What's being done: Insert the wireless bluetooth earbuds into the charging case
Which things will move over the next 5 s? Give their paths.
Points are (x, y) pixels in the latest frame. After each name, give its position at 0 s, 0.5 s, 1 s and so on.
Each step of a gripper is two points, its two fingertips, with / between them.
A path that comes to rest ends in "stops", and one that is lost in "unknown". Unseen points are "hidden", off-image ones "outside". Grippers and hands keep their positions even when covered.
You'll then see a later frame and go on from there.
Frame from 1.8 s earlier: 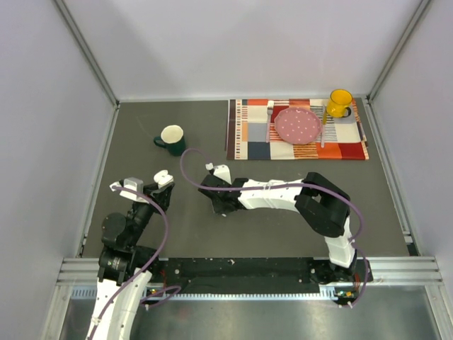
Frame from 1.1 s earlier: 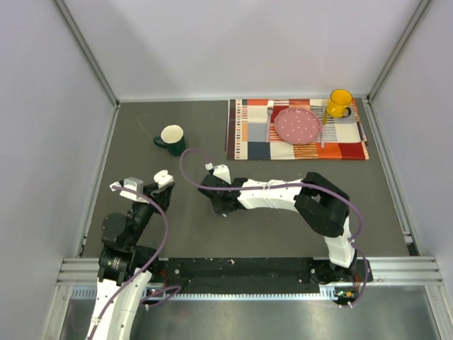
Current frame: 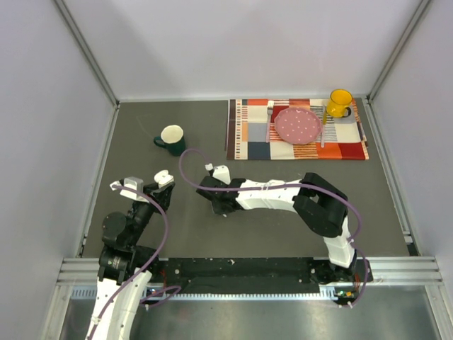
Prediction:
white charging case: (163, 178) (163, 178) (166, 177) (178, 170) (194, 169) (214, 177) (221, 172) stops
white earbud: (224, 215) (224, 215) (226, 212) (238, 184) (248, 163) (240, 160) (225, 169) hidden hidden hidden hidden
robot's left gripper: (167, 180)/(172, 182) (167, 180)/(172, 182) (168, 180)/(174, 181) (182, 173)/(187, 175) (200, 170)/(203, 176) (220, 178)/(223, 185) (226, 173)/(230, 179) stops
robot's right gripper: (219, 210)/(225, 208) (222, 210)/(225, 209) (223, 205)/(225, 205) (239, 177)/(241, 177) (253, 155)/(254, 155) (244, 155)/(246, 154) (227, 167)/(228, 165) (227, 165)/(228, 164) (225, 168)/(226, 167) (222, 168)/(224, 167) (221, 169)/(223, 168)

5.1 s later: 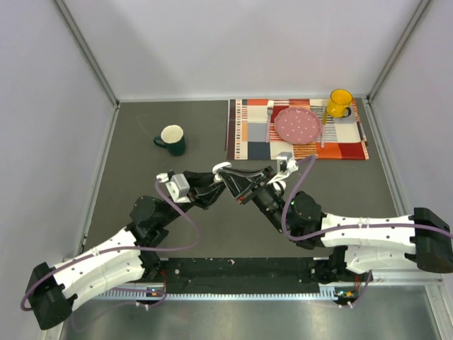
white charging case: (222, 171) (219, 169) (218, 169) (218, 169) (225, 172) (233, 178) (245, 184) (249, 188) (251, 188) (254, 186) (257, 193)
robot's left gripper: (227, 171)/(231, 178) (224, 170)/(229, 176) (223, 170)/(228, 176) (223, 170)/(227, 176) (224, 171)/(229, 178) (238, 178)/(240, 186) (253, 187)/(254, 195) (254, 189)/(255, 197) (256, 189)/(256, 197) (258, 182)/(259, 189) (262, 192)/(263, 199)
robot's right gripper: (221, 169)/(222, 168) (218, 169)/(220, 168) (217, 171)/(222, 169) (219, 171)/(227, 166) (239, 164)/(259, 154) (258, 155)/(279, 155) (253, 161)/(274, 160) (244, 168)/(264, 167) (243, 176)/(261, 173) (271, 174)/(289, 177) (264, 173)/(285, 178)

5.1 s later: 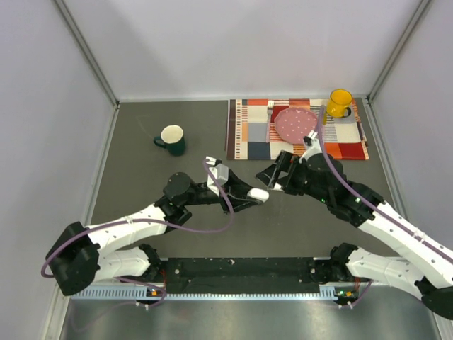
white charging case: (258, 195) (258, 195) (256, 188) (252, 185) (252, 185) (254, 185) (255, 186) (253, 188) stops
robot's left gripper: (262, 194)/(263, 201) (263, 194)/(263, 201) (261, 188)/(263, 194) (248, 183)/(251, 184) (256, 189)/(259, 188) (255, 188)/(258, 185) (257, 190)/(260, 187) (253, 191)/(260, 186) (243, 192)/(252, 188) (215, 181)/(228, 179) (169, 174)/(193, 173)
robot's right gripper: (258, 175)/(278, 180) (251, 179)/(270, 181) (254, 176)/(274, 179) (281, 178)/(301, 187) (284, 180)/(304, 189) (288, 180)/(309, 186) (289, 180)/(312, 184) (291, 180)/(312, 184) (290, 180)/(312, 184) (293, 183)/(316, 187) (307, 180)/(332, 189)

